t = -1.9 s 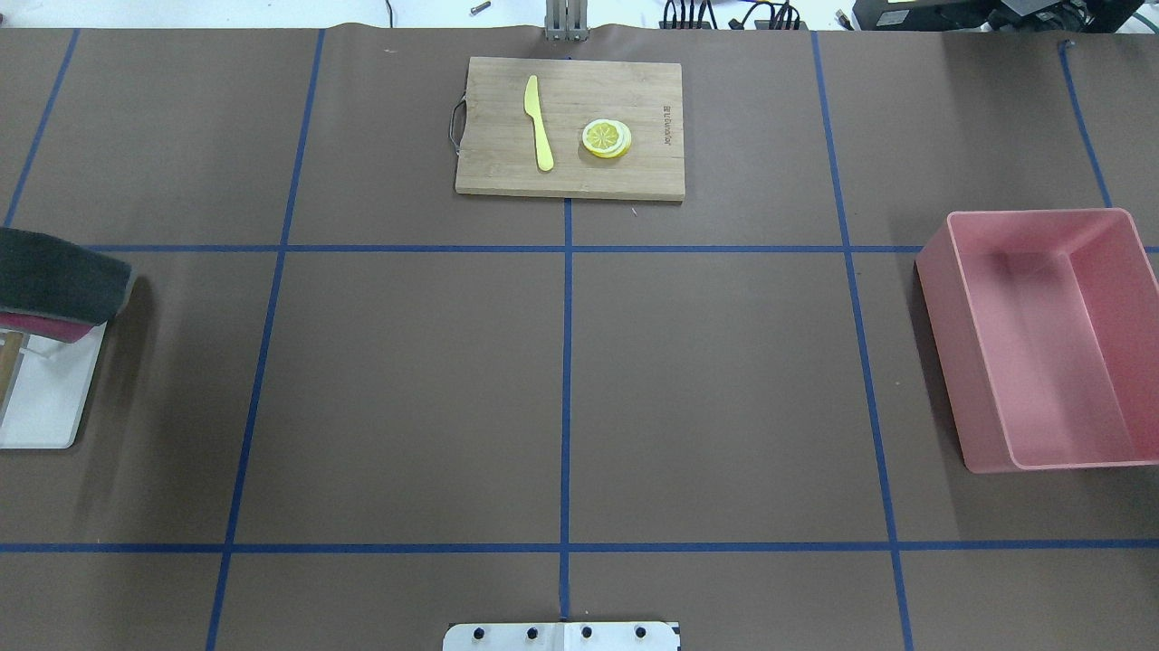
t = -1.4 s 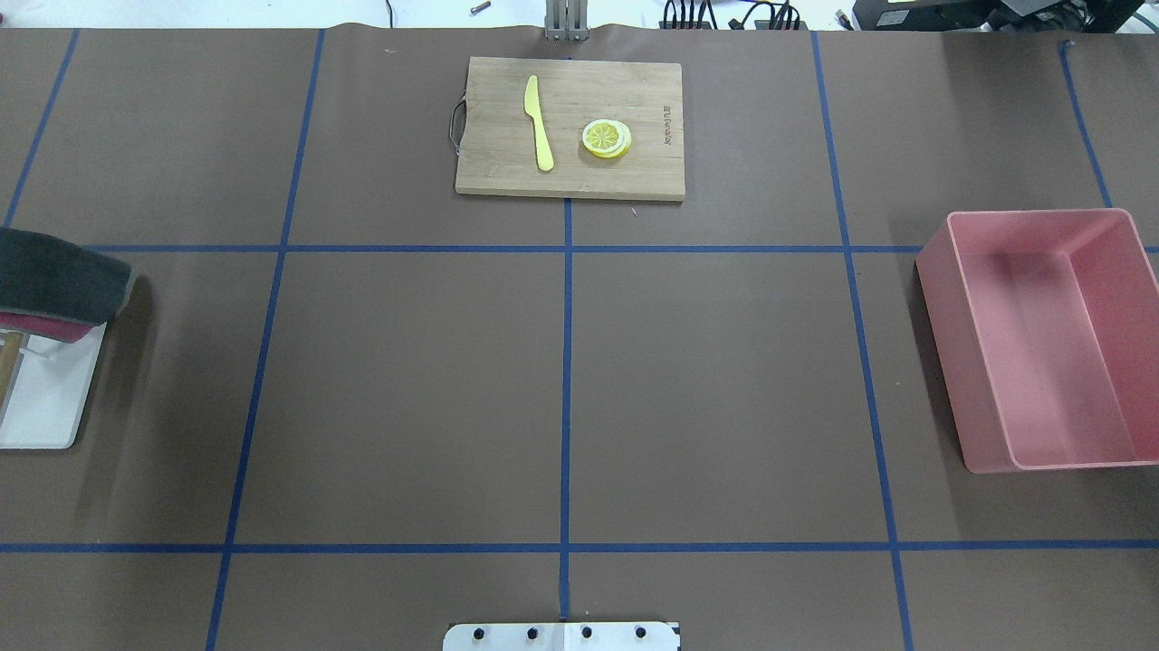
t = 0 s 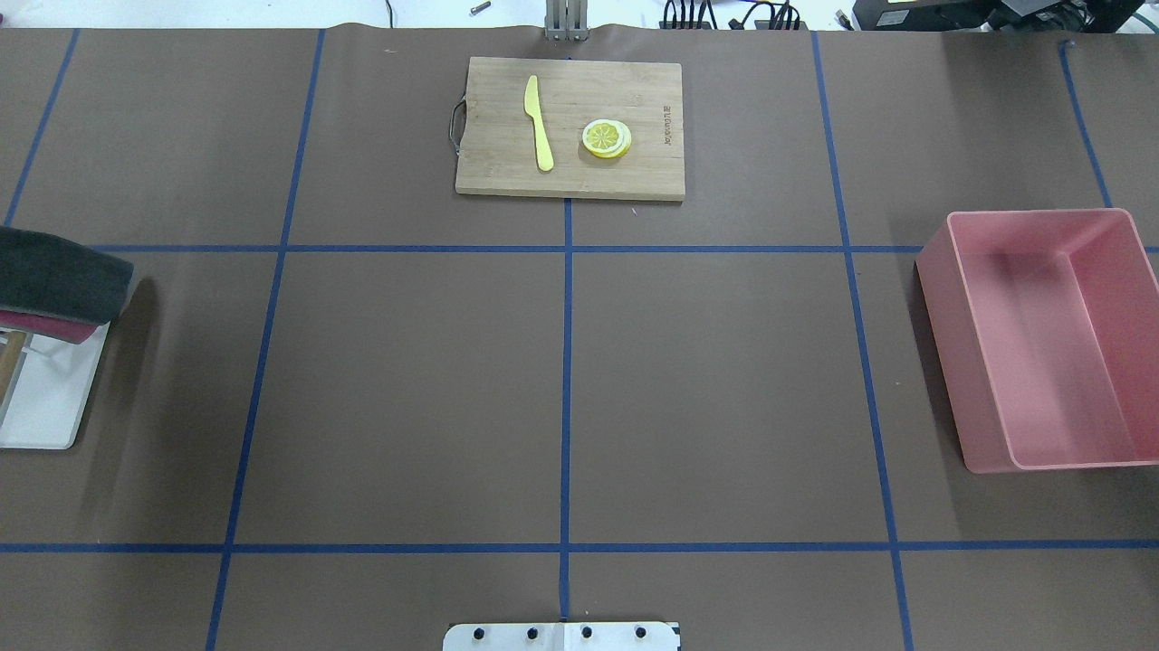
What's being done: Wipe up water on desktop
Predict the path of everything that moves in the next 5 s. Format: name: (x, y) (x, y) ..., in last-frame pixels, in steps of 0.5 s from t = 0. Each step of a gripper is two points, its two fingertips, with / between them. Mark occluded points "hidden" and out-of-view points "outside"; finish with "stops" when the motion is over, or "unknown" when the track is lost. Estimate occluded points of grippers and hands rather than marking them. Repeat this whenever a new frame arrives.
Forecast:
grey and pink cloth: (56, 284) (53, 283) (48, 279) (38, 250) (37, 183) (112, 141) (257, 158) (359, 172) (440, 154) (517, 158) (582, 176)
robot's left gripper: outside outside outside outside outside (51, 74)/(54, 71) (225, 110)/(228, 108) (347, 128)/(349, 125) (415, 99)/(417, 96) (494, 107)/(495, 104) (561, 129)/(562, 126)
robot's right gripper: outside outside outside outside outside (1152, 182)/outside (1003, 171)/(1058, 153) (842, 179)/(897, 153) (742, 233)/(799, 197) (649, 274)/(707, 228) (600, 291)/(660, 240)

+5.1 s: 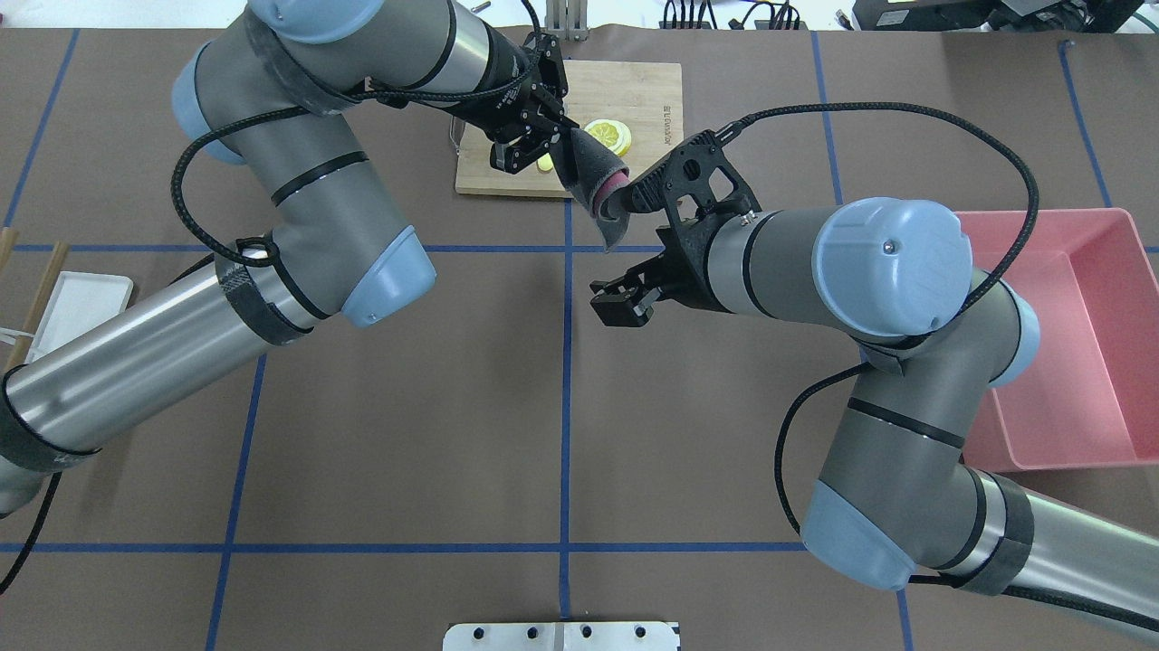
grey and pink cloth: (592, 179) (604, 204) (603, 213) (601, 220) (603, 225) (605, 230) (608, 238) (608, 243) (608, 249) (645, 248) (704, 245)
robot's left gripper: (566, 133)/(567, 129) (579, 158)/(581, 154) (579, 176)/(580, 173) (576, 180)/(577, 177) (575, 181)/(577, 178) (583, 187)/(584, 183) (588, 193)/(589, 189) (584, 196)/(586, 192) (571, 208)/(589, 173) (530, 221)/(569, 139) (460, 185)/(498, 106)
robot's right gripper: (598, 290)/(658, 239) (604, 285)/(663, 235) (608, 277)/(666, 230) (614, 266)/(650, 237) (617, 260)/(640, 242) (615, 260)/(639, 241) (618, 256)/(635, 244) (626, 251)/(628, 250) (625, 251)/(626, 250) (635, 250)/(637, 249) (725, 236)/(727, 235)

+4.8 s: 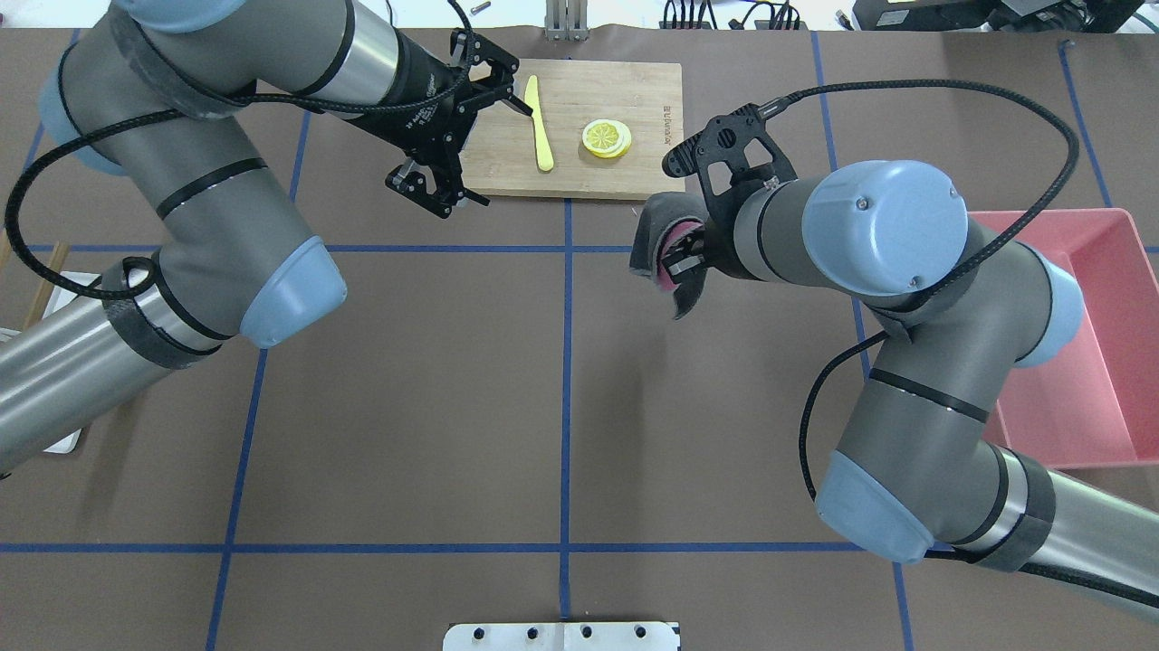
grey and pink cloth: (668, 248) (752, 246) (797, 264) (799, 299) (784, 334) (764, 356) (733, 377) (705, 390) (669, 397) (634, 372) (613, 359)
robot's left gripper: (486, 196)/(524, 115) (431, 174)/(471, 96) (373, 168)/(415, 92) (351, 167)/(393, 94) (339, 166)/(384, 95) (329, 161)/(373, 91) (316, 153)/(362, 84) (302, 145)/(348, 76) (295, 143)/(341, 75) stops
robot's right gripper: (685, 242)/(687, 241) (787, 230)/(789, 229) (837, 237)/(838, 236) (836, 278)/(837, 276) (822, 318)/(823, 316) (797, 347)/(798, 345) (765, 367)/(766, 366) (719, 392)/(721, 390) (666, 411)/(667, 410) (637, 383)/(639, 382) (632, 365)/(633, 364)

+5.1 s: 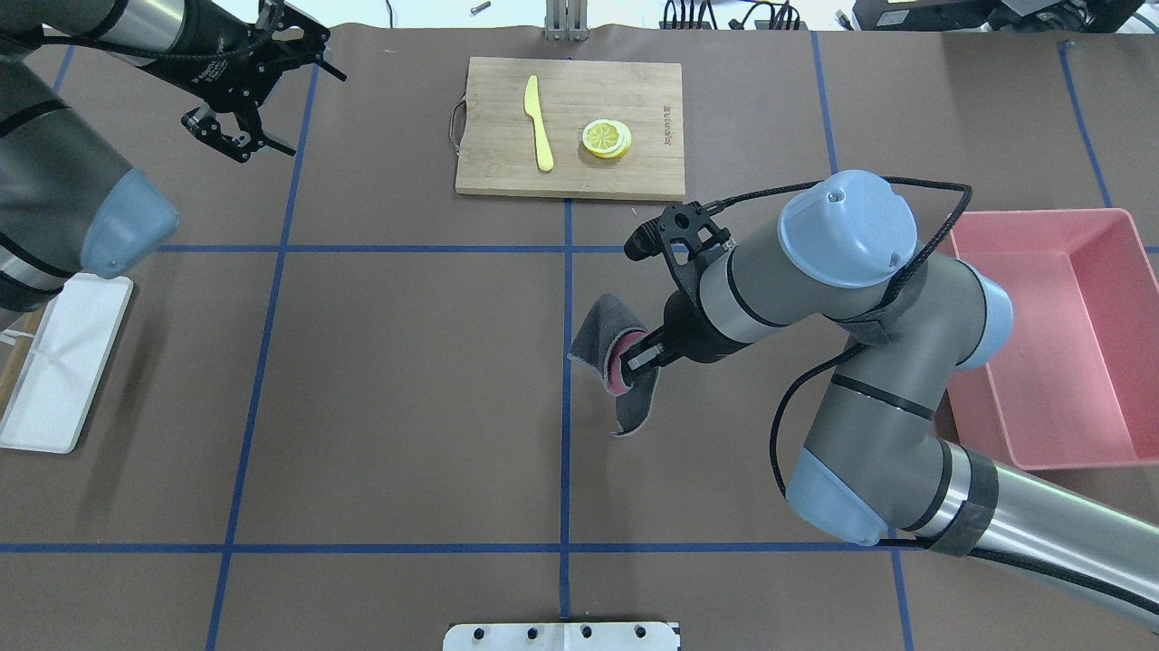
grey and pink cloth: (614, 360) (640, 381) (685, 376) (715, 352) (746, 327) (781, 303) (840, 276) (923, 247) (1005, 219) (1104, 257) (1097, 288)
robot's right gripper: (632, 368)/(633, 367) (657, 384)/(658, 383) (703, 368)/(705, 368) (736, 342)/(738, 342) (771, 324)/(772, 323) (801, 304)/(802, 304) (842, 274)/(844, 273) (886, 250)/(888, 249) (1024, 210)/(1026, 210) (1154, 263)/(1157, 263) outside

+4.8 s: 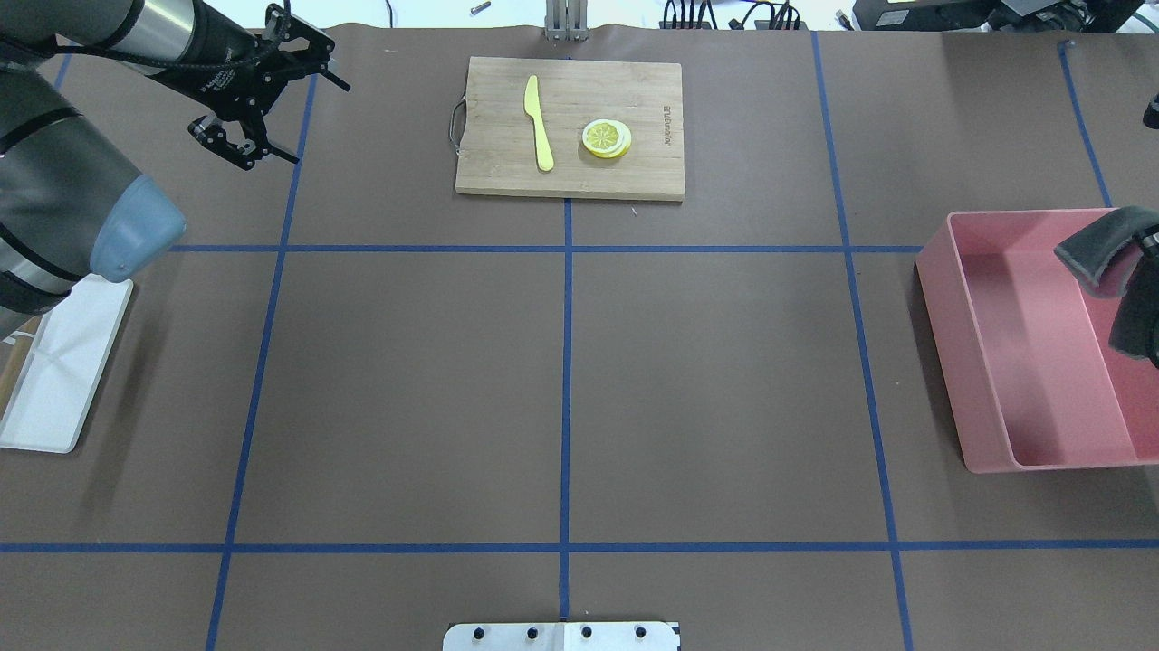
grey and pink cloth: (1119, 273) (1063, 313) (1027, 338) stops
robot's left gripper: (295, 155)/(342, 90) (290, 152)/(338, 89) (193, 151)/(252, 103) outside/(25, 122) outside outside outside outside stops
robot's right gripper: outside (1142, 281)/outside (1136, 209)/outside outside outside outside outside outside outside stops

